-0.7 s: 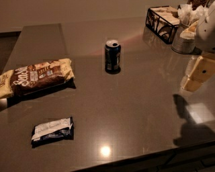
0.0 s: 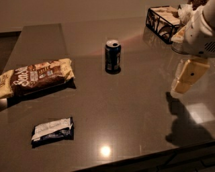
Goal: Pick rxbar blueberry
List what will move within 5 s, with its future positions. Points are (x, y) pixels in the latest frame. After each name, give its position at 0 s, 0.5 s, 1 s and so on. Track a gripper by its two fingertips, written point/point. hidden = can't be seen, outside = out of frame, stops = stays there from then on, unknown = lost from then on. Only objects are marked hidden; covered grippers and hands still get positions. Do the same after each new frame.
robot gripper: (175, 95)/(172, 39) (161, 98)/(156, 44) (148, 100)/(139, 49) (133, 105)/(123, 55) (118, 114)/(108, 63) (103, 124)/(94, 71) (86, 134)/(79, 82) (72, 143)/(68, 93) (68, 152)/(64, 103) (61, 148)/(61, 117) (59, 143)/(59, 125)

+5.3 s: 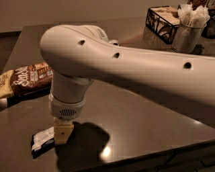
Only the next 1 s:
blue and white snack bar: (52, 138) (65, 127) (78, 117)
robot gripper: (59, 142)/(59, 128) (72, 129)/(71, 116) (85, 115)/(83, 103)

